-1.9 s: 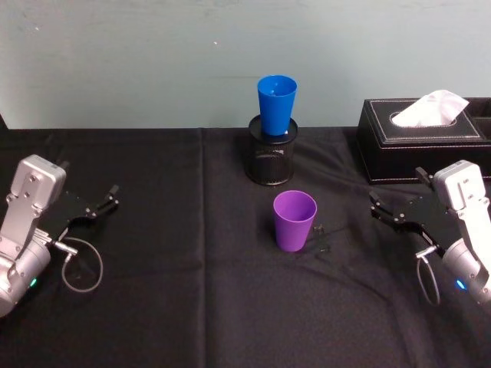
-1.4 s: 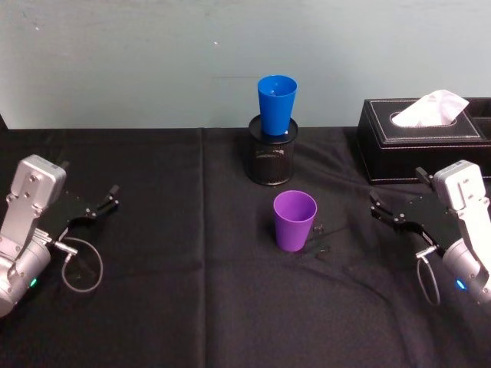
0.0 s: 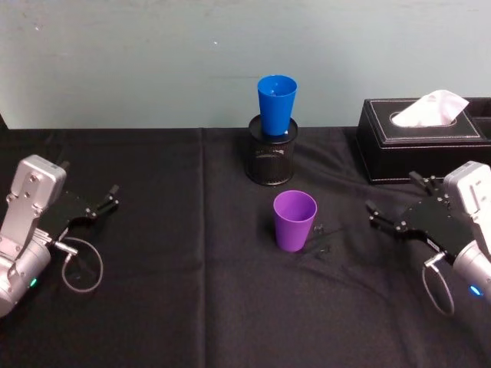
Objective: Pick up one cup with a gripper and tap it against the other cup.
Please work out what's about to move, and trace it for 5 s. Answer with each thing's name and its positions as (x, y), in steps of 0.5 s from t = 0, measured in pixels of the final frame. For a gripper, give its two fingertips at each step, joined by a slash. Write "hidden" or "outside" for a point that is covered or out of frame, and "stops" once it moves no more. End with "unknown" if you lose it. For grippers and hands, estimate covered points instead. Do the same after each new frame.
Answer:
purple plastic cup: (294, 220) (294, 220) (294, 220) (294, 220) (294, 220) (294, 220) (294, 220) (294, 209) (295, 186) (296, 177) (295, 178)
robot's right gripper: (371, 204)/(412, 176) (341, 234)/(373, 199) (317, 246)/(346, 213) (303, 244)/(331, 212) (286, 234)/(315, 203) (277, 226)/(306, 199) (278, 225)/(301, 204) (281, 218)/(303, 199) (281, 187)/(304, 164) (280, 183)/(303, 161) (279, 184)/(302, 161)

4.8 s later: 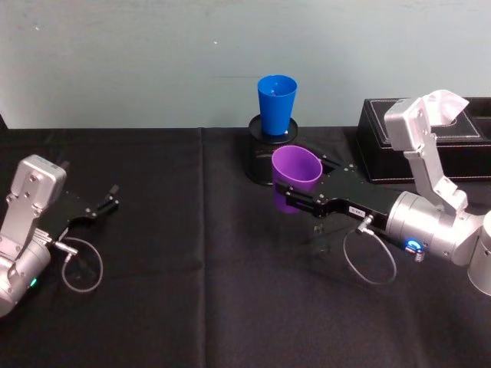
purple plastic cup: (295, 178) (295, 178) (295, 178) (295, 178) (295, 178) (295, 178) (295, 178) (295, 178) (295, 178) (295, 178) (286, 173)

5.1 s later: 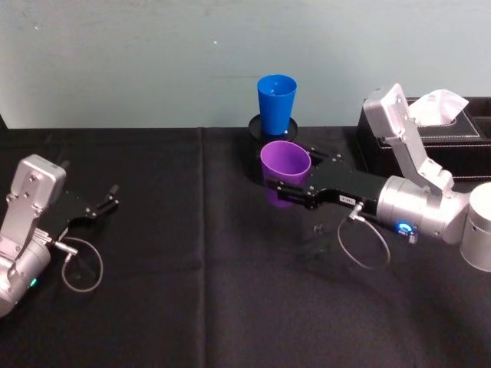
purple plastic cup: (284, 173) (280, 149) (277, 133) (276, 125) (274, 120) stops
robot's right gripper: (270, 179)/(290, 155) (264, 154)/(285, 133) (262, 135)/(287, 118) (260, 124)/(286, 109) (259, 121)/(285, 107) stops

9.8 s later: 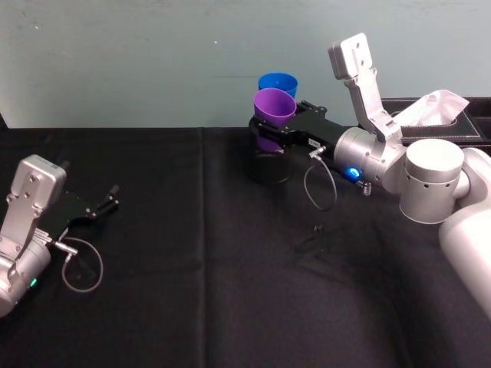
purple plastic cup: (273, 118) (280, 140) (283, 169) (284, 191) (285, 206) (285, 211) (285, 213) stops
robot's right gripper: (258, 120)/(284, 105) (264, 145)/(290, 127) (267, 176)/(291, 157) (269, 198)/(293, 179) (270, 209)/(294, 192) (269, 214)/(293, 197) (266, 217)/(298, 194) (277, 211)/(312, 187) (320, 190)/(362, 168) (350, 193)/(395, 178) (351, 190)/(397, 176)

